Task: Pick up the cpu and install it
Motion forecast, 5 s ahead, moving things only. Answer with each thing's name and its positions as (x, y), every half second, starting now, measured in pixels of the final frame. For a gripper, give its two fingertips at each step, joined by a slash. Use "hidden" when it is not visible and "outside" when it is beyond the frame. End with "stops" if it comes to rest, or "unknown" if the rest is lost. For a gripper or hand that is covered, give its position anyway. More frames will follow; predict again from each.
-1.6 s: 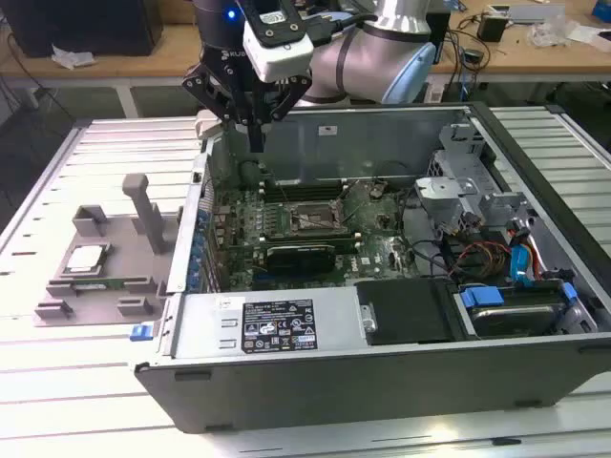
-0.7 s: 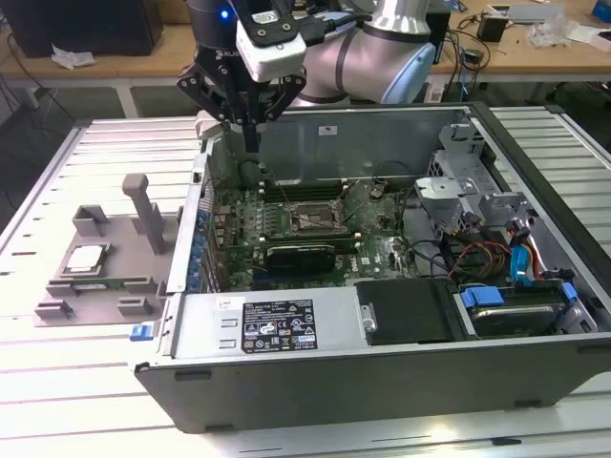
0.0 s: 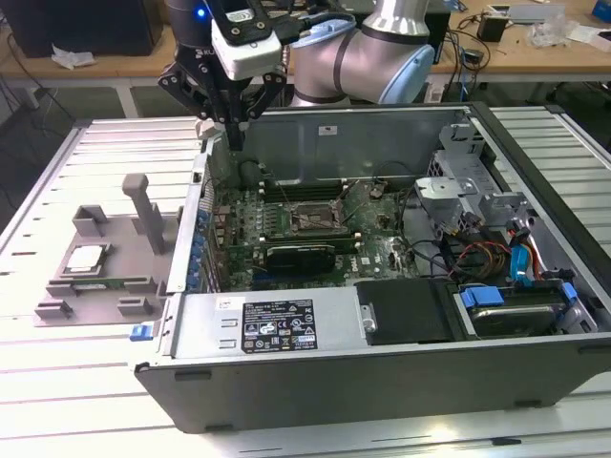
gripper: (238, 146)/(237, 146) (231, 146)/(231, 146) (221, 144)/(221, 144) (210, 142)/(209, 142) (202, 140)/(202, 140) (189, 140)/(189, 140) (180, 142)/(179, 142) (170, 145)/(169, 145) (160, 147)/(159, 147) (150, 149)/(149, 149) (137, 151)/(137, 151)

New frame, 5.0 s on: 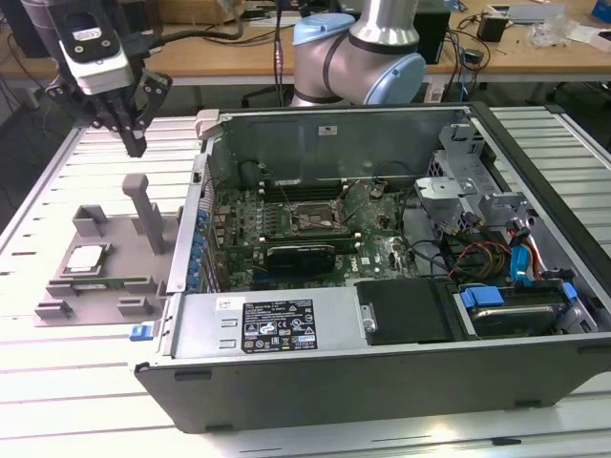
gripper: (137, 151)/(137, 151) (124, 154)/(123, 154) (113, 156)/(113, 156) (103, 158)/(103, 158) (97, 160)/(97, 160) (96, 161)/(96, 161) (92, 166)/(92, 166) (83, 174)/(82, 174) (79, 182)/(79, 182) (78, 186)/(77, 186) (78, 187)/(77, 187)

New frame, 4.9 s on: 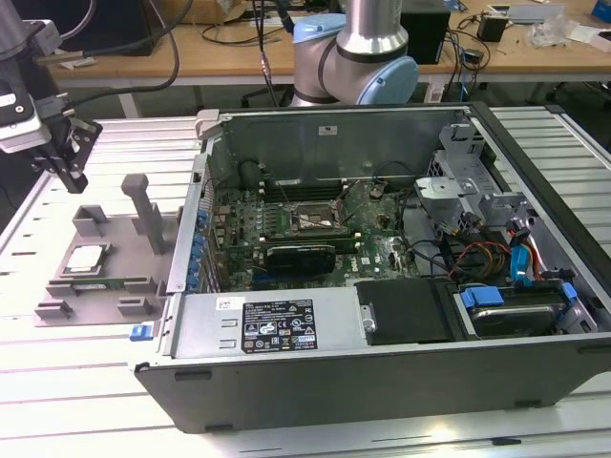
gripper: (78, 187)/(77, 187) (78, 187)/(77, 187) (78, 187)/(78, 187) (78, 188)/(78, 188) (73, 190)/(73, 190) (71, 198)/(71, 198) (70, 203)/(69, 203) (68, 209)/(67, 209) (68, 215)/(67, 215) (69, 221)/(68, 221) (70, 225)/(70, 225)

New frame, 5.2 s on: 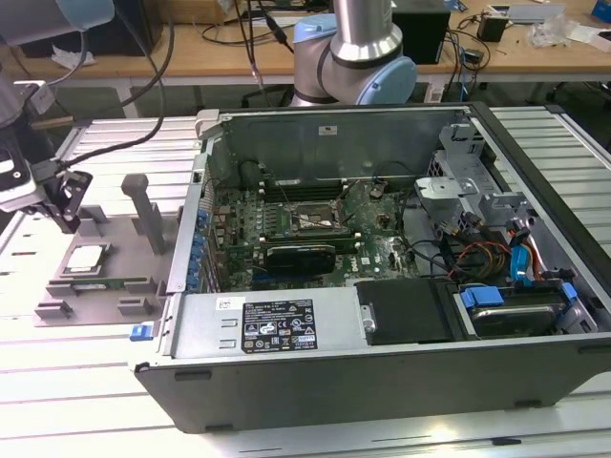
gripper: (70, 227)/(70, 227) (71, 233)/(71, 233) (72, 239)/(72, 239) (75, 245)/(75, 245) (78, 250)/(77, 250) (79, 251)/(78, 251) (82, 251)/(75, 252) (93, 250)/(62, 251) (98, 252)/(60, 253) stops

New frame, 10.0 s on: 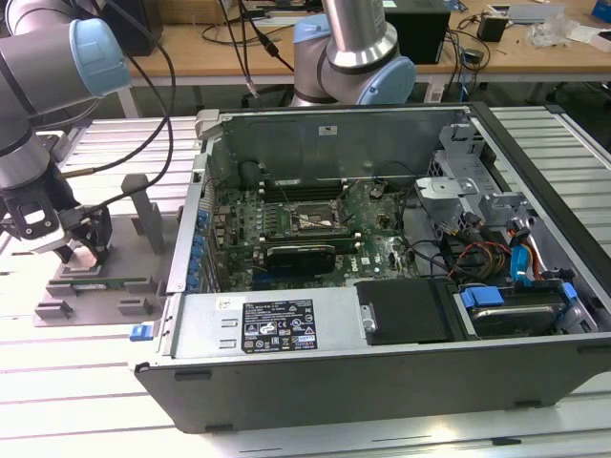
square silver CPU: (84, 258) (84, 258) (83, 257) (81, 256) (80, 254) (78, 252) (76, 250) (70, 241) (64, 231) (58, 222) (51, 213)
gripper: (100, 256)/(68, 256) (99, 256)/(68, 256) (98, 255)/(68, 256) (97, 253)/(67, 254) (97, 253)/(67, 254) (95, 250)/(65, 251) (93, 247)/(63, 247) (91, 243)/(60, 244) (84, 231)/(52, 232) (78, 222)/(46, 223) (71, 210)/(37, 210)

